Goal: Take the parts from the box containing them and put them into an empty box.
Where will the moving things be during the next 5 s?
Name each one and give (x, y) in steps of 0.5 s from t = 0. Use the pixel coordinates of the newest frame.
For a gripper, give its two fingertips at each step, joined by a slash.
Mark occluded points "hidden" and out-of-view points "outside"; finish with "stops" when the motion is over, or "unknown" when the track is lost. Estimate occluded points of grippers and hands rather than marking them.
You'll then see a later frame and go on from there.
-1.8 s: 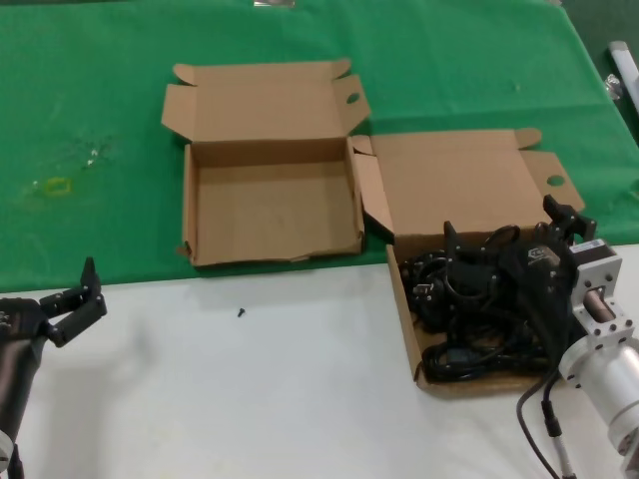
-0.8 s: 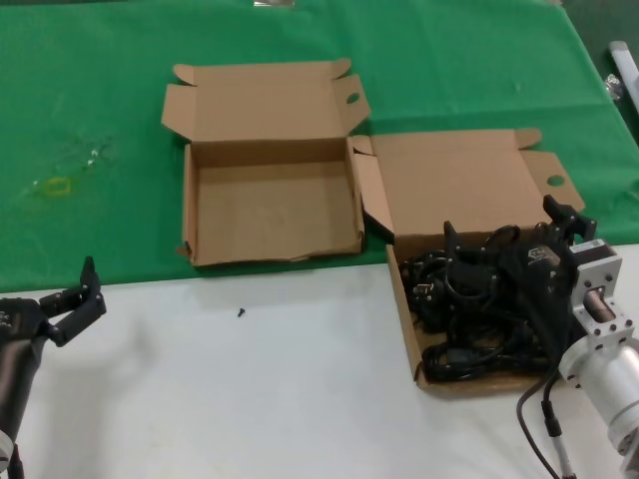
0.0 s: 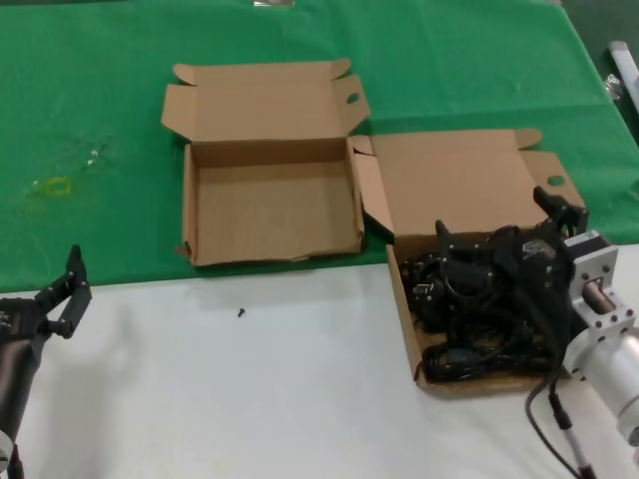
black bundled power cord: (485, 271) (485, 271) (485, 271) (485, 271) (485, 271) (485, 271) (485, 271) (488, 268) (448, 236) (398, 196) (350, 165)
robot's left gripper: outside/(78, 254) (19, 251)/(56, 248) (31, 248)/(45, 247) stops
robot's right gripper: (444, 228)/(538, 195) (441, 240)/(519, 173) (473, 276)/(502, 176) (524, 303)/(511, 206) (531, 293)/(512, 202) (522, 294)/(506, 214) (513, 287)/(503, 239) (509, 279)/(505, 258) (510, 242)/(509, 227) (456, 186)/(455, 171) (353, 169)/(353, 155)

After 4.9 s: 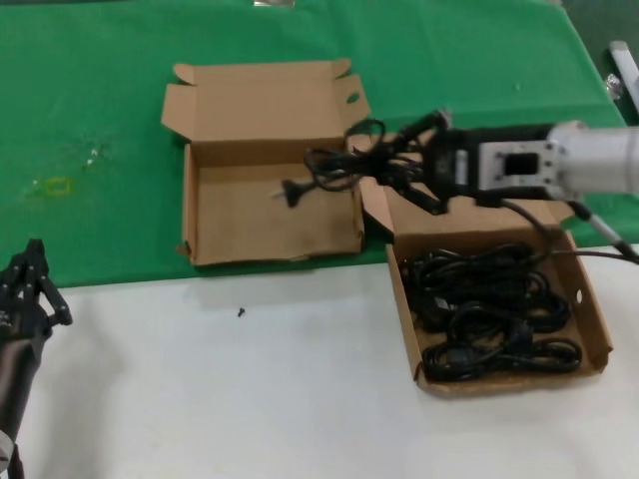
black bundled power cord: (357, 164) (319, 171) (280, 179) (278, 192) (281, 198) (282, 202) stops
robot's left gripper: (35, 248)/(42, 247) (35, 248)/(42, 247) (35, 248)/(42, 247) (35, 248)/(42, 247) (35, 248)/(42, 247) (35, 248)/(42, 247) (33, 248)/(44, 247) (22, 250)/(54, 248) outside/(75, 253) outside/(86, 257) outside/(90, 260)
robot's right gripper: (372, 172)/(372, 157) (297, 174)/(296, 160) (281, 184)/(280, 171) (279, 196)/(277, 177) (290, 205)/(287, 161) (324, 214)/(321, 138) (332, 221)/(337, 126) (328, 222)/(358, 128) (341, 219)/(396, 136) (371, 218)/(446, 155) (418, 222)/(508, 182)

